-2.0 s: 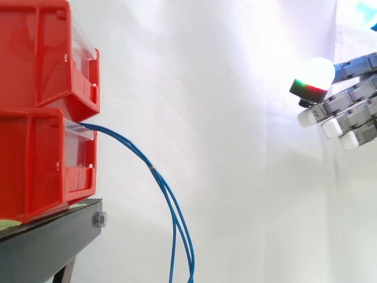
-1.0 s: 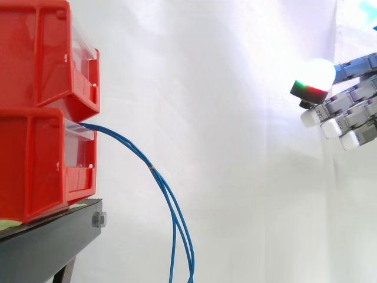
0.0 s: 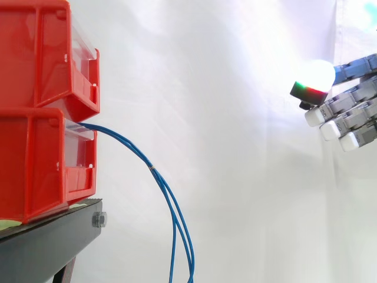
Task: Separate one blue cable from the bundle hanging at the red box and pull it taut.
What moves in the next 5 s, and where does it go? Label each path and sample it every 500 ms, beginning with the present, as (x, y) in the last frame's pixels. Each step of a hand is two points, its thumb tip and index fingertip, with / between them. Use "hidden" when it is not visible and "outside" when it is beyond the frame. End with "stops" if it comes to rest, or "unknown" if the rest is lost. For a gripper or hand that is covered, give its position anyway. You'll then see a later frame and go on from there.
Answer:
blue cable with small tie: (161, 179) (161, 179) (161, 179) (161, 179) (161, 179) (161, 179) (161, 179) (162, 179) (165, 178) (169, 177) (173, 176)
blue cable: (158, 182) (158, 182) (158, 182) (158, 182) (158, 182) (158, 182) (158, 182) (159, 182) (160, 182) (164, 180) (168, 177)
blue cable: (161, 182) (161, 182) (161, 182) (161, 182) (161, 182) (161, 182) (161, 182) (162, 182) (165, 180) (168, 178) (172, 177)
five-fingered robot hand: (355, 16)/(302, 74) (340, 17)/(286, 71) (312, 35)/(258, 94) (284, 68)/(230, 135) (251, 99)/(197, 171) (216, 126)/(159, 198) (199, 160)/(137, 228) (193, 157)/(123, 232) (191, 143)/(117, 222) (187, 137)/(119, 205) (183, 132)/(123, 187)

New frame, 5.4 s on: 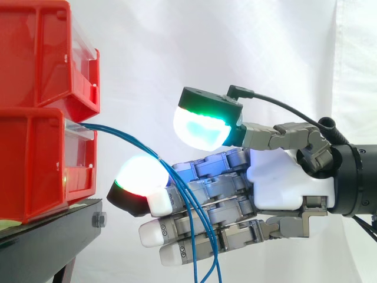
blue cable with small tie: (176, 175) (176, 173) (203, 154) (212, 143) (208, 136) (212, 132) (219, 129) (216, 126) (217, 127) (220, 125) (222, 122)
blue cable: (171, 175) (173, 173) (199, 155) (209, 144) (207, 137) (211, 133) (217, 129) (216, 126) (217, 128) (219, 127) (222, 123)
blue cable: (174, 175) (176, 174) (200, 154) (209, 142) (207, 135) (211, 131) (217, 128) (215, 125) (216, 126) (217, 124) (219, 120)
five-fingered robot hand: (180, 129)/(127, 173) (178, 130)/(129, 173) (189, 115)/(148, 152) (199, 110)/(163, 145) (201, 120)/(170, 142) (201, 115)/(175, 138) (201, 106)/(180, 134) (201, 108)/(182, 132) (203, 97)/(182, 133) (205, 95)/(183, 131) (206, 98)/(184, 126)

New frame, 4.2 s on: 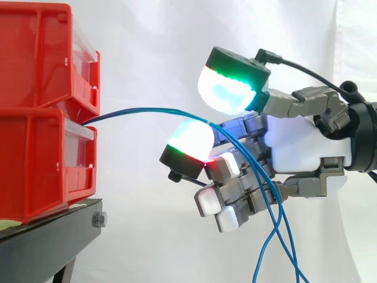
blue cable with small tie: (218, 127) (221, 124) (222, 120) (217, 116) (215, 121) (214, 125) (213, 130) (214, 132) (216, 132) (213, 131) (211, 129)
blue cable: (217, 129) (220, 125) (222, 122) (218, 119) (215, 122) (213, 126) (211, 130) stops
blue cable: (216, 127) (218, 123) (218, 119) (215, 116) (215, 120) (213, 125) (212, 129) stops
five-fingered robot hand: (204, 93)/(182, 134) (205, 96)/(183, 129) (204, 98)/(184, 125) (196, 97)/(184, 122) (199, 101)/(184, 127) (200, 106)/(185, 132) (201, 112)/(185, 137) (206, 124)/(185, 138) (211, 135)/(185, 137) (203, 119)/(186, 138) (201, 115)/(188, 137)

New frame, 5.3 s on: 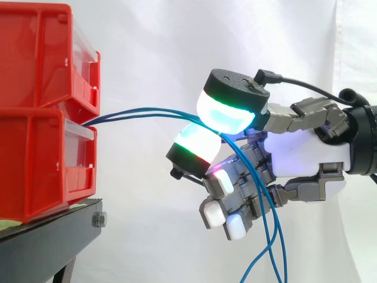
blue cable with small tie: (211, 127) (209, 126) (220, 125) (211, 129) (214, 131) (215, 129) (210, 122) (210, 120) (210, 117) (210, 121) (208, 120)
blue cable: (209, 129) (208, 127) (217, 127) (209, 131) (212, 132) (213, 132) (209, 129) (207, 129) (207, 128) (209, 131) (204, 135)
blue cable: (211, 128) (211, 127) (219, 125) (211, 129) (213, 131) (214, 131) (211, 127) (211, 127) (210, 125) (211, 129) (209, 133)
five-fingered robot hand: (203, 114)/(190, 135) (205, 116)/(192, 135) (222, 137)/(195, 132) (217, 108)/(184, 136) (201, 115)/(191, 137) (202, 114)/(192, 136) (207, 114)/(192, 131) (213, 121)/(192, 131) (222, 132)/(193, 130) (210, 114)/(190, 131) (209, 124)/(190, 131)

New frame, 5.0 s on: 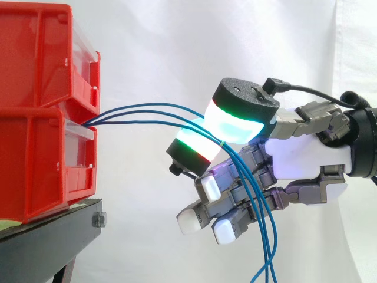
blue cable with small tie: (208, 120) (204, 117) (199, 115) (199, 118) (199, 121) (197, 124) (203, 129) (205, 131) (204, 132) (206, 141) (207, 147)
blue cable: (204, 135) (199, 136) (194, 137) (195, 138) (172, 153) (140, 177) (149, 180) (150, 181) stops
blue cable: (209, 133) (202, 131) (196, 130) (197, 132) (195, 135) (191, 139) (167, 168) (161, 175) (159, 176) (158, 178) (158, 180)
five-fingered robot hand: (209, 124)/(190, 131) (211, 135)/(189, 132) (213, 146)/(189, 133) (212, 143)/(186, 133) (209, 139)/(183, 135) (203, 138)/(178, 139) (204, 118)/(178, 139) (200, 111)/(179, 141) (199, 112)/(181, 143) (200, 126)/(187, 152) (201, 137)/(191, 160)

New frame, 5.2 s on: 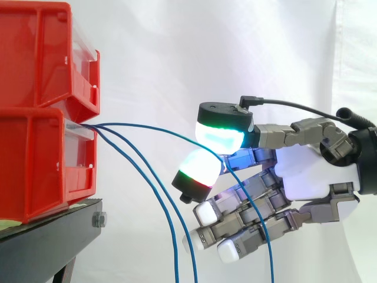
blue cable with small tie: (206, 148) (206, 149) (210, 153) (216, 157) (224, 176) (221, 186) (218, 195) (215, 183) (216, 187) (222, 183) (230, 164)
blue cable: (150, 183) (150, 183) (151, 183) (150, 183) (147, 186) (133, 193) (120, 199) (118, 200) (117, 201) (107, 197) (89, 188)
blue cable: (158, 180) (158, 180) (158, 180) (157, 180) (152, 182) (137, 184) (122, 186) (122, 188) (122, 190) (117, 189) (110, 187)
five-fingered robot hand: (201, 139)/(192, 162) (205, 129)/(193, 165) (205, 142)/(193, 164) (208, 144)/(197, 167) (221, 164)/(210, 186) (230, 180)/(219, 202) (240, 196)/(229, 219) (235, 182)/(223, 205) (235, 185)/(224, 209) (258, 185)/(246, 210) (293, 173)/(276, 199)

